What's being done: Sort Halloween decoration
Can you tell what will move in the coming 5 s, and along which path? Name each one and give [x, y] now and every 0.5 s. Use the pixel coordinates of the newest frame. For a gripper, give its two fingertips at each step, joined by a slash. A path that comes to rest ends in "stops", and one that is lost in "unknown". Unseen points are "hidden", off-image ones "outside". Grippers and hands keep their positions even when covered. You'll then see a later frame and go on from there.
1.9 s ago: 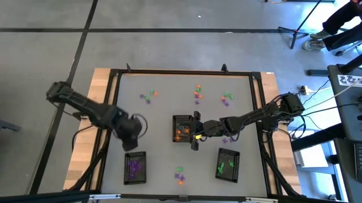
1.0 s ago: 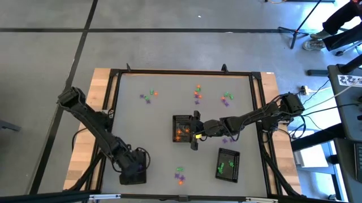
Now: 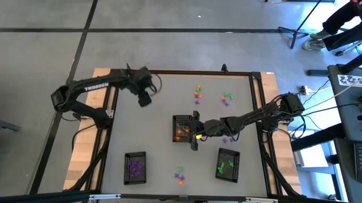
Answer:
robot's left gripper: [145, 92]/[147, 96] [141, 93]/[144, 95] [140, 96]/[144, 99] [140, 97]/[142, 98] [136, 108]/[136, 108] [140, 138]/[140, 138] [136, 168]/[136, 168] [133, 169]/[133, 173] [149, 130]/[149, 136] [150, 99]/[152, 103] [145, 91]/[149, 93]

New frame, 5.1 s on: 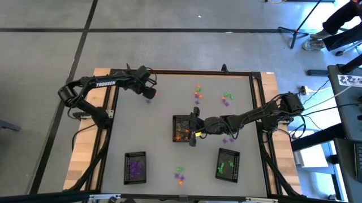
green toy skeleton piece: hidden hidden hidden hidden [165, 126] [167, 134] [167, 138] [166, 139] [166, 140] hidden [170, 138]
robot's left gripper: [145, 92]/[149, 94] [145, 99]/[149, 101] [148, 97]/[149, 98] [155, 95]/[155, 95] [167, 123]/[167, 123] [166, 137]/[166, 137] [167, 139]/[167, 139] [166, 140]/[166, 140] [168, 142]/[168, 142] stops
robot's right gripper: [176, 130]/[178, 119] [176, 130]/[178, 119] [176, 130]/[178, 119] [176, 127]/[179, 116] [174, 135]/[175, 123] [171, 139]/[167, 129] [168, 142]/[164, 133] [167, 140]/[164, 132] [166, 140]/[164, 132] [166, 141]/[164, 135] [166, 142]/[164, 136]

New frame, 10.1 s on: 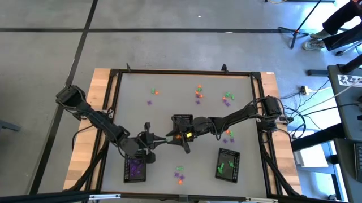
green toy skeleton piece: [169, 139] [169, 139] [168, 139] [168, 139] [167, 140] hidden hidden hidden [223, 161] stops
robot's left gripper: [167, 140]/[167, 140] [168, 140]/[168, 140] [167, 140]/[167, 140] [167, 139]/[167, 144] [166, 143]/[166, 150] [166, 142]/[166, 148] [167, 135]/[167, 142] stops
robot's right gripper: [167, 143]/[166, 137] [167, 141]/[166, 138] [166, 140]/[166, 139] [167, 139]/[167, 139] [167, 140]/[167, 140] [176, 146]/[176, 145] [216, 150]/[216, 150] [227, 164]/[228, 162] [226, 160]/[228, 156] [234, 142]/[236, 138] [233, 141]/[235, 138]

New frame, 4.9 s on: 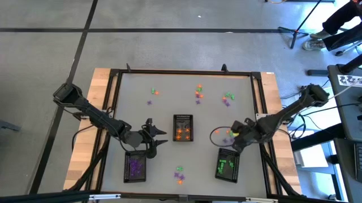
purple toy spider: [232, 140] [232, 140] hidden hidden hidden hidden hidden [187, 154] stops
robot's left gripper: [167, 134]/[168, 141] [167, 134]/[168, 141] [167, 134]/[168, 140] [167, 134]/[168, 140] [167, 134]/[168, 141] [169, 142]/[168, 149] [174, 146]/[172, 154] [186, 150]/[184, 157] [187, 151]/[186, 158] [186, 155]/[186, 156] [186, 156]/[186, 156]
robot's right gripper: [234, 139]/[236, 136] [232, 142]/[235, 138] [232, 138]/[233, 136] [231, 135]/[231, 135] [215, 140]/[215, 140] [199, 156]/[199, 156] [188, 156]/[188, 156] [187, 156]/[187, 156] [187, 156]/[187, 156] [188, 156]/[188, 156] [189, 160]/[188, 158]

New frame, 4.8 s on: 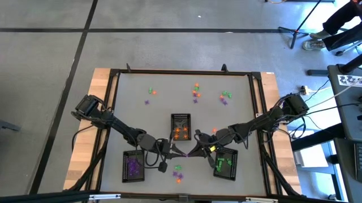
purple toy spider: [187, 155] [185, 155] [160, 155] [138, 165] hidden [138, 164] stops
robot's left gripper: [186, 156]/[186, 156] [185, 154]/[185, 154] [154, 157]/[154, 157] [132, 165]/[132, 168] [147, 156]/[146, 162] [156, 147]/[155, 153] [162, 134]/[161, 141] [165, 126]/[164, 132] stops
robot's right gripper: [188, 156]/[188, 156] [188, 163]/[186, 156] [191, 162]/[190, 155] [193, 165]/[191, 157] [204, 153]/[204, 147] [214, 140]/[215, 134] [226, 133]/[226, 128] [225, 138]/[224, 132] [223, 140]/[221, 134] [223, 142]/[222, 136] [224, 136]/[223, 130]

